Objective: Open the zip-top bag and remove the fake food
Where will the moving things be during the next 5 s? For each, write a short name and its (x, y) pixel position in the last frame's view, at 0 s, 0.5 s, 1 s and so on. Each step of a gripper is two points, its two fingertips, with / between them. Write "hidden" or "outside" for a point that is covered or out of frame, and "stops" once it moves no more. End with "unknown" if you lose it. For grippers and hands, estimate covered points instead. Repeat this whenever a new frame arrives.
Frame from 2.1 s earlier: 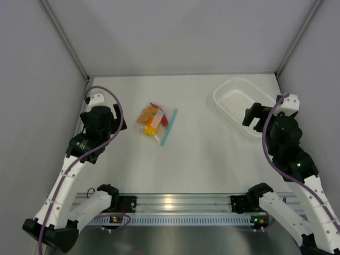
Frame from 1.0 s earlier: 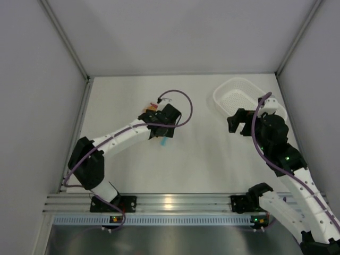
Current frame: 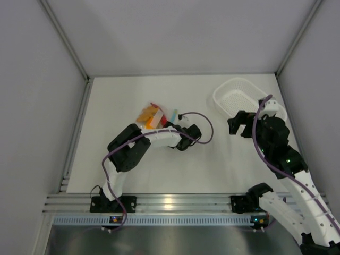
clear zip-top bag with blue zipper: (156, 123) (154, 122) (165, 118) (192, 138) (197, 133) (198, 134) (198, 134) (199, 134) (201, 137) (198, 143) (197, 148)
red toy chili pepper: (161, 114) (159, 112) (168, 109) (197, 137) (202, 131) (203, 132) (204, 133) (206, 133) (207, 135) (206, 142) (206, 146)
lumpy orange-brown toy ginger: (147, 114) (145, 113) (157, 114) (191, 148) (201, 140) (202, 141) (203, 143) (203, 144) (208, 147) (209, 152) (208, 156)
yellow-orange toy mango: (151, 126) (150, 125) hidden (181, 141) (186, 136) (187, 135) (187, 133) (187, 132) (192, 137) (194, 147) (194, 151)
robot's left gripper: (156, 135)/(163, 140) (160, 138)/(160, 138) (168, 130)/(168, 130) (175, 127)/(175, 127) (179, 128)/(179, 128) (179, 122)/(179, 122) (180, 121)/(180, 121) (179, 118)/(179, 118) (177, 118)/(178, 119) (185, 115)/(190, 123) (203, 129)/(204, 134)
robot's right gripper: (229, 119)/(249, 119) (229, 119)/(249, 120) (229, 120)/(249, 120) (212, 130)/(226, 123) (211, 137)/(221, 126) (219, 132)/(230, 123) (220, 133)/(224, 127) (222, 132)/(222, 132) (216, 130)/(216, 130) (207, 133)/(207, 132) (204, 139)/(204, 139)

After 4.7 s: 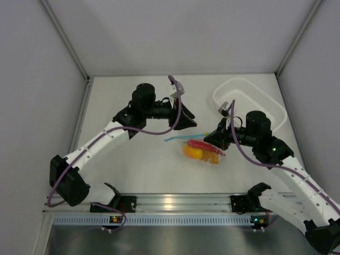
clear zip-top bag with blue zipper: (197, 148) (197, 148) (196, 148) (195, 148) (199, 147) (201, 147) (208, 144) (211, 144) (207, 149) stops
red toy chili pepper: (206, 147) (206, 146) (204, 146) (203, 146) (207, 146) (210, 146) (216, 142) (220, 142) (216, 147) stops
lumpy orange-brown toy ginger: (208, 156) (208, 155) (207, 156) (206, 156) (211, 155) (213, 156) (220, 154) (224, 154) (221, 159) stops
yellow-orange toy mango: (193, 151) (194, 150) (192, 152) (191, 152) (195, 152) (197, 151) (203, 148) (207, 147) (203, 154) stops
robot's left gripper: (195, 117)/(197, 124) (205, 132)/(205, 136) (207, 133)/(206, 135) (207, 133)/(207, 134) (206, 133)/(206, 133) (198, 131)/(198, 132) (183, 130)/(183, 130) (178, 129)/(179, 131) (188, 121)/(188, 128) (200, 130)/(199, 138) (202, 132)/(202, 138)
robot's right gripper: (204, 139)/(204, 139) (204, 139)/(204, 139) (203, 139)/(203, 139) (203, 138)/(203, 138) (205, 137)/(205, 137) (211, 134)/(211, 134) (220, 131)/(221, 131) (224, 131)/(224, 131) (218, 137)/(218, 137) stops

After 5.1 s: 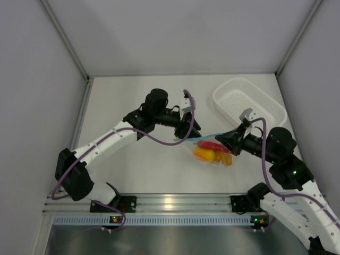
clear zip-top bag with blue zipper: (207, 149) (207, 147) (206, 147) (205, 148) (205, 149) (205, 148) (206, 147) (203, 147) (192, 135) (176, 126) (170, 128)
red toy chili pepper: (215, 146) (215, 146) (215, 146) (214, 146) (214, 146) (214, 145) (213, 145) (211, 145) (196, 135) (177, 124) (172, 124)
lumpy orange-brown toy ginger: (222, 157) (220, 156) (219, 156) (219, 157) (218, 157) (219, 156) (221, 153) (217, 155) (202, 140) (178, 123) (168, 125)
yellow-orange toy mango: (204, 154) (203, 151) (203, 151) (202, 152) (202, 151) (202, 151) (203, 151) (199, 152) (188, 143) (171, 134) (166, 137)
robot's left gripper: (201, 129)/(201, 136) (199, 127)/(200, 134) (199, 128)/(199, 135) (199, 129)/(200, 135) (197, 127)/(198, 133) (197, 130)/(197, 135) (197, 132)/(197, 137) (197, 134)/(197, 134) (189, 122)/(189, 122) (173, 114)/(173, 114) (167, 118)/(167, 118)
robot's right gripper: (215, 136)/(216, 136) (215, 135)/(215, 135) (215, 136)/(215, 136) (214, 137)/(214, 137) (214, 137)/(214, 137) (214, 137)/(214, 136) (212, 137)/(212, 137) (212, 137)/(212, 137) (208, 135)/(215, 129) (198, 128)/(206, 126) (192, 126)/(196, 127)

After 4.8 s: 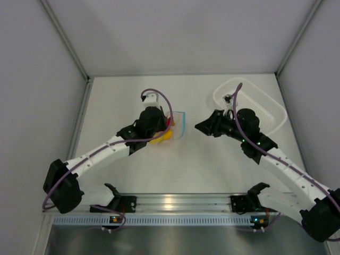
clear zip-top bag with blue zipper: (167, 127) (177, 128) (183, 129) (181, 131) (178, 132) (177, 132) (177, 131) (176, 131) (172, 130) (174, 127) (176, 132)
red toy chili pepper: (168, 123) (181, 125) (186, 126) (185, 126) (182, 126) (182, 127) (184, 128) (186, 129) (206, 121) (232, 109) (241, 103)
lumpy orange-brown toy ginger: (168, 125) hidden hidden hidden hidden hidden hidden hidden hidden (175, 122) (177, 127)
yellow-orange toy mango: (161, 137) (176, 139) (181, 141) (178, 142) (175, 142) (175, 142) hidden hidden hidden (173, 135) (174, 141)
robot's left gripper: (166, 119)/(166, 119) (177, 119)/(177, 119) (183, 121)/(183, 121) (182, 123)/(182, 123) (180, 123)/(180, 123) (179, 124)/(179, 124) (179, 126)/(179, 126) (174, 124)/(174, 124) (166, 121)/(166, 121) (167, 119)/(167, 119) (171, 124)/(171, 124)
robot's right gripper: (195, 126)/(200, 125) (185, 128)/(189, 129) (185, 123)/(190, 124) (180, 132)/(188, 133) (180, 133)/(184, 134) (181, 133)/(184, 133) (184, 134)/(187, 134) (189, 136)/(193, 136) (202, 137)/(206, 136) (232, 116)/(236, 117) (244, 98)/(248, 100)

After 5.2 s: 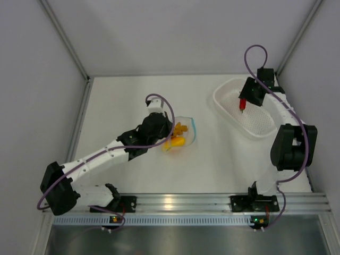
yellow-orange toy mango: (174, 143) (173, 142) (178, 143) (177, 144) (176, 144) (174, 144) (175, 145) (177, 145) (181, 146) (183, 147) (180, 143)
robot's left gripper: (172, 125)/(172, 125) (176, 124)/(176, 124) (175, 124)/(175, 124) (174, 125)/(174, 125) (176, 125)/(176, 125) (176, 125)/(176, 125) (176, 126)/(176, 126) (178, 129)/(178, 129) (180, 126)/(180, 126) (168, 123)/(168, 123) (172, 123)/(172, 123)
robot's right gripper: (241, 98)/(250, 102) (228, 98)/(235, 101) (193, 115)/(198, 116) (177, 126)/(183, 127) (176, 129)/(183, 130) (173, 127)/(181, 129) (171, 125)/(178, 127) (172, 123)/(175, 124) (178, 121)/(181, 121) (178, 129)/(182, 129) (177, 124)/(180, 124)

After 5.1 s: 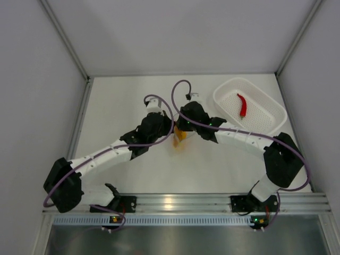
red toy chili pepper: (243, 106) (243, 106) (243, 106) (243, 106) (243, 106) (248, 107) (255, 109) stops
lumpy orange-brown toy ginger: (180, 133) (183, 132) (193, 128) (227, 113) (243, 108) (239, 106) (231, 105) hidden (230, 105) stops
yellow-orange toy mango: (180, 142) (178, 141) (181, 144) (180, 142) (180, 141) (175, 138) (176, 139) (175, 140) stops
robot's left gripper: (174, 123)/(174, 123) (177, 124)/(177, 124) (172, 125)/(172, 125) (172, 126)/(172, 126) (175, 127)/(175, 127) (175, 125)/(175, 125) (175, 126)/(175, 126) (175, 126)/(175, 126) (175, 124)/(175, 124) (172, 126)/(172, 126) (166, 129)/(166, 129)
robot's right gripper: (177, 124)/(180, 124) (181, 121)/(185, 121) (191, 118)/(195, 118) (236, 97)/(239, 99) (251, 100)/(254, 103) (249, 93)/(255, 99) (246, 93)/(252, 98) (200, 109)/(206, 111) (184, 120)/(189, 121) (172, 122)/(177, 122) (169, 127)/(174, 127)

